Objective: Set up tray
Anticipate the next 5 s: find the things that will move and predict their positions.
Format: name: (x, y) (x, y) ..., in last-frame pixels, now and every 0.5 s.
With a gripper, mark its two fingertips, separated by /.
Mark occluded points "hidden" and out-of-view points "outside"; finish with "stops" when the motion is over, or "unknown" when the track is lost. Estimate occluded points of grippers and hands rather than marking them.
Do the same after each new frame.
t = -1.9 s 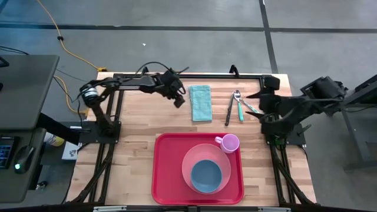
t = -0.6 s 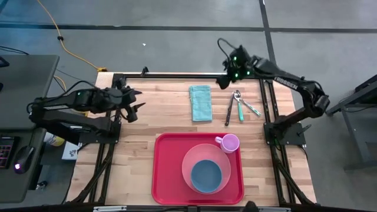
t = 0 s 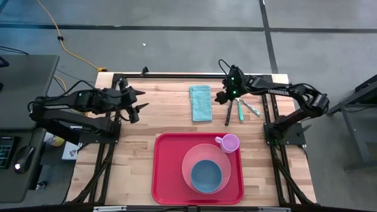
teal cloth napkin: (201, 103) (201, 103) (201, 103) (201, 103) (201, 103) (200, 103) (198, 103) (194, 102) (190, 101) stops
robot's right gripper: (214, 101)/(218, 99) (209, 101)/(214, 100) (209, 103)/(214, 102) (207, 106)/(212, 105) (205, 107)/(210, 106) (205, 109)/(210, 109) (201, 111)/(206, 111) (195, 108)/(199, 108) (196, 108)/(196, 108) (194, 111)/(195, 111) (196, 112)/(197, 108)

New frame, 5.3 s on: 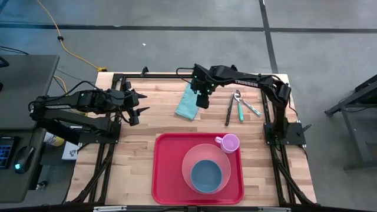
teal cloth napkin: (190, 101) (190, 101) (190, 101) (190, 101) (190, 101) (189, 102) (189, 106) (188, 110) (187, 110) stops
robot's right gripper: (199, 99)/(200, 93) (203, 111)/(203, 104) (198, 113)/(194, 105) (195, 118)/(191, 111) (195, 118)/(192, 111) (194, 121)/(193, 119) (194, 124)/(194, 123) (196, 130)/(193, 124) (193, 128)/(190, 121) stops

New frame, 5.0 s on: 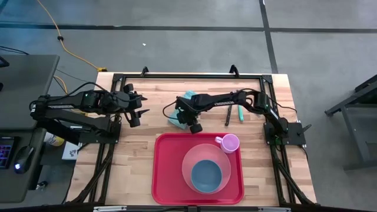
teal cloth napkin: (184, 110) (184, 109) (186, 109) (183, 108) (176, 112) (172, 124) (168, 131) (168, 150) (166, 161) (167, 167) (166, 168)
robot's right gripper: (191, 127)/(190, 124) (190, 125)/(190, 125) (190, 119)/(190, 119) (184, 113)/(184, 113) (177, 120)/(177, 120) (173, 128)/(173, 128) (171, 125)/(171, 125) (175, 152)/(175, 152) (171, 162)/(171, 162) (173, 171)/(173, 171) (172, 173)/(171, 172)

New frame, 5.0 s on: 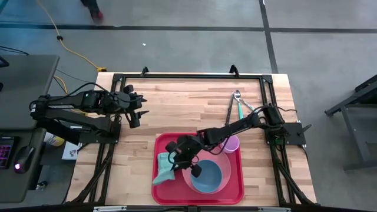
teal cloth napkin: (166, 168) (170, 171) (174, 174) (174, 174) (174, 174) (174, 174) (174, 174) (174, 174) (174, 174) (174, 173) (171, 171)
robot's left gripper: (147, 100)/(149, 111) (147, 101)/(149, 112) (147, 102)/(148, 112) (145, 104)/(147, 115) (150, 116)/(152, 125) (159, 142)/(158, 148) (162, 153)/(162, 153) (168, 160)/(168, 160) (166, 168)/(166, 169) (167, 167)/(167, 167) (164, 159)/(164, 160)
robot's right gripper: (172, 173)/(171, 172) (174, 175)/(168, 170) (167, 163)/(162, 156) (190, 120)/(190, 120) (227, 113)/(227, 113) (239, 121)/(239, 121) stops

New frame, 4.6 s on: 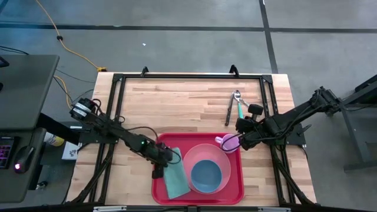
robot's left gripper: (167, 166)/(167, 166) (164, 159)/(164, 159) (167, 155)/(167, 155) (172, 155)/(172, 155) (177, 153)/(177, 153) (175, 151)/(175, 151) (178, 152)/(178, 152) (179, 150)/(179, 150) (182, 151)/(182, 151) (178, 148)/(178, 148) (180, 150)/(180, 150)

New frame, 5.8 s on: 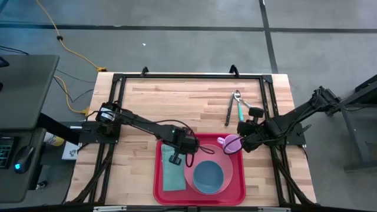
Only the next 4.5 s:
robot's left gripper: (186, 148)/(185, 150) (175, 122)/(175, 124) (153, 102)/(154, 104) (149, 105)/(150, 107) (149, 107)/(149, 109) (150, 111)/(151, 112) (144, 105)/(145, 107) (138, 102)/(139, 104) stops
robot's right gripper: (243, 125)/(243, 125) (245, 124)/(245, 124) (253, 113)/(253, 113) (255, 106)/(259, 102) (256, 104)/(261, 98) (254, 102)/(258, 97) (254, 106)/(260, 102) (249, 106)/(254, 102) (248, 108)/(254, 104) (247, 109)/(252, 105)

